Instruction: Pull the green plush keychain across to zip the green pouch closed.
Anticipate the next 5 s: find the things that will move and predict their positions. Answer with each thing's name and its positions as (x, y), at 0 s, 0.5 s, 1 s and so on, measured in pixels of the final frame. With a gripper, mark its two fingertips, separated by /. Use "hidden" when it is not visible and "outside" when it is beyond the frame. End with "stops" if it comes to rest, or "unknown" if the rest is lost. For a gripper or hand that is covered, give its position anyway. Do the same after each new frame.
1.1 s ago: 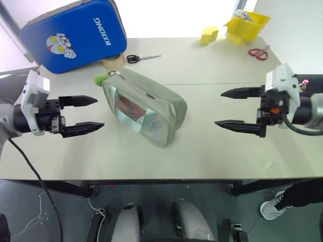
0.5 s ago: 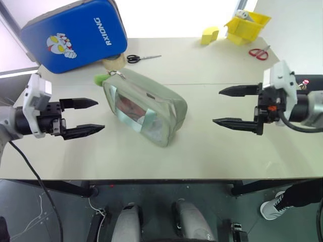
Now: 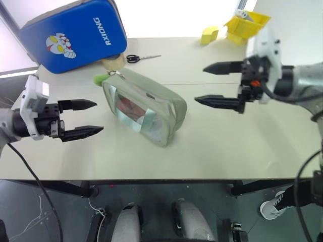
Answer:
green pouch with clear window: (145, 107) (147, 106) (150, 104) (153, 102) (167, 111) stops
green plush keychain: (101, 80) (101, 80) (100, 80) (98, 80) (116, 110) (118, 110) (119, 110) (120, 106) (128, 85) (154, 91) (153, 92)
left gripper: (97, 104)/(104, 128) (94, 99)/(101, 123) (92, 95)/(100, 119) (90, 91)/(98, 115) (95, 95)/(102, 118) (102, 98)/(108, 121) (111, 99)/(115, 122) (118, 104)/(122, 116) (127, 87)/(130, 91) (146, 90)/(148, 108) (126, 93)/(129, 115)
right gripper: (203, 70)/(194, 99) (183, 70)/(176, 93) (172, 74)/(167, 92) (161, 79)/(157, 91) (173, 98)/(174, 115) (181, 97)/(183, 120) (200, 101)/(198, 113) (202, 100)/(196, 108) stops

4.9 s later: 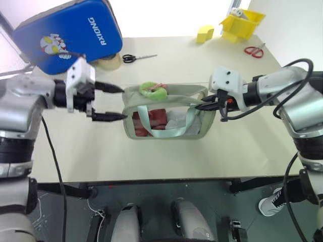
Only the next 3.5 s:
green plush keychain: (153, 91) (153, 93) (155, 93) (164, 94) (202, 106) (232, 113) (226, 108) (217, 123)
left gripper: (125, 91)/(128, 116) (130, 104)/(133, 109) (131, 103)/(135, 109) (132, 104)/(136, 110) (133, 106)/(137, 112) (133, 107)/(137, 112) (132, 105)/(136, 110) (123, 89)/(128, 109)
right gripper: (201, 100)/(195, 107) (201, 100)/(195, 108) (176, 73)/(174, 100) (167, 91)/(163, 99) (205, 104)/(203, 110) (234, 112)/(233, 118) (231, 102)/(221, 118) (229, 90)/(220, 113)

